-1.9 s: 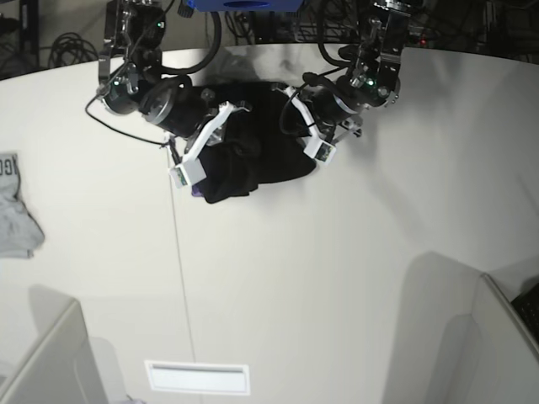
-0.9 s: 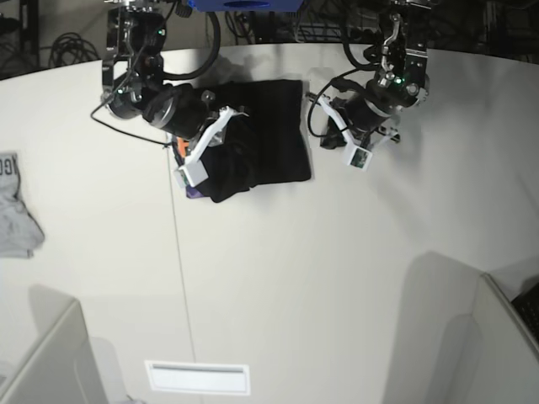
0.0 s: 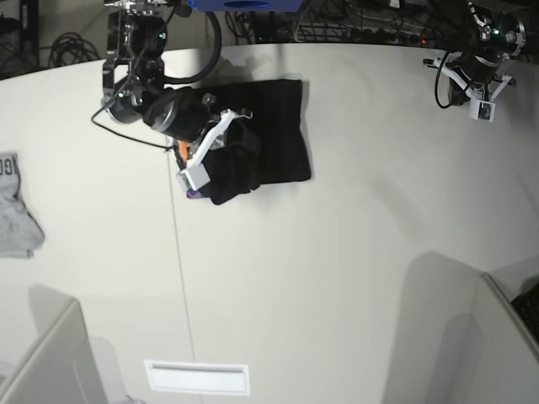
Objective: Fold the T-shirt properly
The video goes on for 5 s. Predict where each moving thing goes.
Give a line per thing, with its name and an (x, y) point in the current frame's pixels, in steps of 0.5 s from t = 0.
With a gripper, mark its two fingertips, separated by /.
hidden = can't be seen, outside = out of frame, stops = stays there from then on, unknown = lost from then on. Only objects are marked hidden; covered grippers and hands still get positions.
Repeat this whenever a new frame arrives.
robot's left gripper: (451, 103)/(450, 103) (449, 97)/(448, 97) (449, 101)/(448, 101) (451, 102)/(451, 102) (450, 109)/(450, 109) (382, 137)/(382, 137) (352, 155)/(315, 136) (315, 144)/(282, 134) (292, 154)/(263, 151) (283, 161)/(278, 160) (282, 181)/(280, 174)
robot's right gripper: (253, 159)/(249, 159) (255, 160)/(251, 160) (258, 159)/(248, 161) (300, 150)/(273, 160) (247, 158)/(247, 158) (254, 111)/(254, 111) (232, 121)/(232, 121) (205, 130)/(205, 130) (206, 131)/(206, 131) (157, 151)/(156, 151) (108, 131)/(108, 131)

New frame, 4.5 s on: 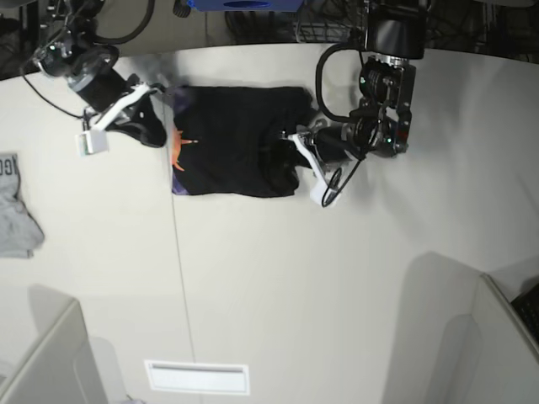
black T-shirt with orange and purple print: (237, 141) (237, 142) (236, 143) (226, 145) (215, 149) (210, 151) (207, 154) (206, 157) (205, 160) stops
robot's left gripper: (283, 161)/(278, 160) (282, 181)/(280, 174) (253, 193)/(252, 186) (225, 191)/(225, 185) (208, 191)/(209, 185) (201, 193)/(202, 187) (205, 195)/(206, 189) (197, 197)/(198, 190) (186, 215)/(191, 182) (175, 281)/(171, 240) (273, 194)/(273, 194)
robot's right gripper: (157, 151)/(156, 151) (108, 131)/(108, 131) (116, 117)/(116, 117) (120, 102)/(120, 102) (146, 121)/(145, 121) (168, 105)/(168, 105) (117, 142)/(117, 142) (144, 128)/(144, 128) (145, 125)/(145, 125) (145, 121)/(145, 121) (109, 97)/(109, 97)

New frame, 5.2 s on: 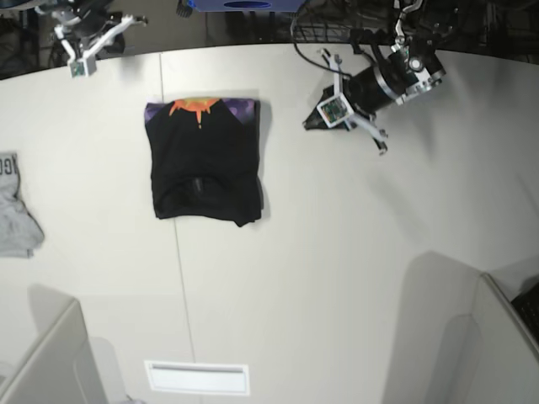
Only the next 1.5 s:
robot's left gripper: (304, 126)/(303, 126) outside outside outside
robot's right gripper: (116, 56)/(116, 56) outside outside outside

